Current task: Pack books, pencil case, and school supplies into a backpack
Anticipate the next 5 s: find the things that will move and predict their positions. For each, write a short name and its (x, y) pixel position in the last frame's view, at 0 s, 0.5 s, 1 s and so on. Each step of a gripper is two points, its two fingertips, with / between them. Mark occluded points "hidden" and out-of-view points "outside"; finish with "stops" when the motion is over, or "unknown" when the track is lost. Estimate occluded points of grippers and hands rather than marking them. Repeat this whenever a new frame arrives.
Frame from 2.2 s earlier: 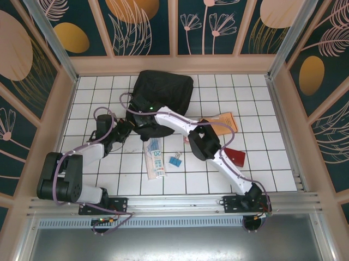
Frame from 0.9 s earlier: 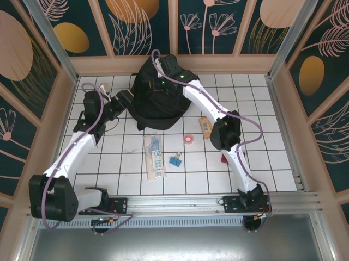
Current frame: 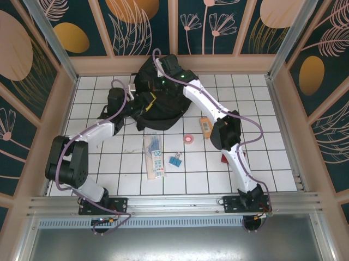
black backpack: (160, 95) (161, 97) (161, 99) (157, 98) (155, 107) (154, 112) (154, 108) (153, 103) stops
blue binder clip: (176, 160) (176, 160) (176, 160) (176, 160) (176, 160) (176, 160) (176, 160) (176, 160) (175, 160) (174, 158) (168, 118)
robot's left gripper: (154, 101)/(156, 97) (156, 94)/(156, 94) (151, 83)/(151, 83) (150, 77)/(150, 77) (147, 77)/(147, 77) (153, 81)/(153, 81) (156, 73)/(156, 73) (158, 76)/(158, 75) stops
robot's right gripper: (159, 81)/(160, 81) (158, 78)/(165, 79) (200, 67)/(208, 70) (201, 109)/(203, 109) (181, 80)/(187, 83) (201, 87)/(210, 90) (180, 132)/(189, 131) (178, 147)/(186, 146) (181, 153)/(184, 152) (181, 150)/(181, 150) (177, 111)/(178, 111)

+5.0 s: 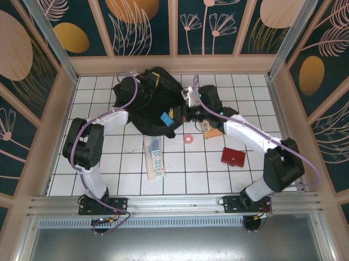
blue binder clip: (168, 118) (160, 105) (148, 100) stops
robot's left gripper: (159, 75)/(159, 75) (160, 69)/(160, 69) (157, 65)/(157, 65) (160, 69)/(160, 69) (161, 70)/(161, 70) stops
robot's right gripper: (177, 109)/(177, 109) (171, 97)/(171, 97) (158, 82)/(164, 86) (178, 95)/(184, 97) (195, 124)/(201, 124) (195, 128)/(202, 129) (197, 133)/(203, 133) (200, 134)/(201, 134) (196, 115)/(197, 115) (185, 99)/(186, 99) (195, 118)/(200, 119)

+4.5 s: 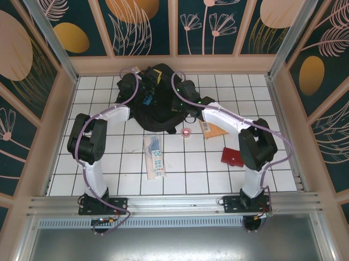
pink tape roll: (186, 133) (186, 133) (186, 133) (186, 134) (187, 137) (187, 137) (184, 141) stops
robot's right gripper: (185, 99)/(185, 99) (195, 117)/(200, 118) (195, 127)/(200, 127) (195, 129)/(200, 129) (199, 133)/(199, 133) (198, 132)/(199, 132) (197, 135)/(198, 135) (199, 137)/(199, 137) (189, 134)/(202, 134) (187, 141)/(200, 138) (190, 140)/(198, 137)

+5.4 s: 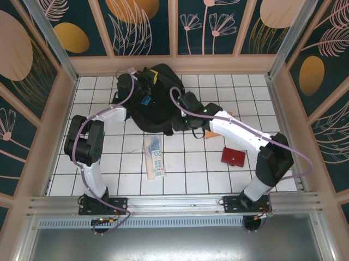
red wallet: (233, 157) (233, 157) (233, 157) (233, 157) (233, 157) (232, 157) (213, 146) (208, 143) (207, 142) (206, 142) (206, 139)
robot's left gripper: (157, 72)/(157, 72) (158, 69)/(158, 69) (155, 64)/(155, 64) (158, 67)/(158, 67) (158, 67)/(158, 67) (158, 68)/(158, 68) (158, 69)/(158, 69) (158, 70)/(158, 70) stops
robot's right gripper: (186, 119)/(194, 118) (166, 94)/(174, 96) (159, 83)/(172, 87) (185, 81)/(197, 84) (241, 124)/(251, 134) (249, 148)/(256, 161) (224, 139)/(231, 151) (221, 140)/(227, 148) (221, 146)/(226, 152) (220, 144)/(223, 148) (219, 143)/(219, 143)

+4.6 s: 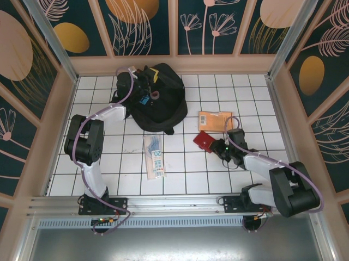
red wallet: (206, 141) (206, 138) (207, 134) (197, 120) (177, 97) (162, 91) (160, 96) stops
robot's right gripper: (220, 145)/(223, 148) (218, 142)/(219, 143) (221, 133)/(222, 133) (221, 123)/(221, 123) (193, 92)/(193, 93) (172, 87)/(172, 87) (172, 85)/(181, 90) (150, 138)/(170, 133) (150, 152)/(168, 145) (157, 152)/(170, 147) (162, 149)/(168, 147)

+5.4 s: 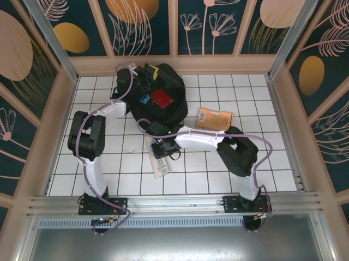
clear plastic stationery pack: (156, 155) (159, 148) (165, 126) (162, 105) (153, 93) (150, 86) (153, 92) (156, 95) stops
orange book: (214, 120) (214, 120) (214, 120) (214, 120) (214, 120) (214, 120) (214, 120) (214, 120) (213, 121) (210, 125) (206, 129)
robot's left gripper: (158, 68)/(158, 68) (158, 68)/(158, 68) (157, 67)/(157, 67) (157, 63)/(157, 63) (158, 64)/(158, 63) (156, 60)/(156, 60) (156, 61)/(156, 61) (158, 63)/(158, 63) stops
robot's right gripper: (165, 146)/(170, 145) (166, 141)/(166, 141) (179, 119)/(179, 119) (171, 108)/(171, 108) (168, 87)/(168, 88) (168, 75)/(170, 79) (168, 78)/(176, 84) (232, 83)/(240, 91) (232, 97)/(239, 105) (230, 113)/(237, 121) (213, 128)/(221, 134)

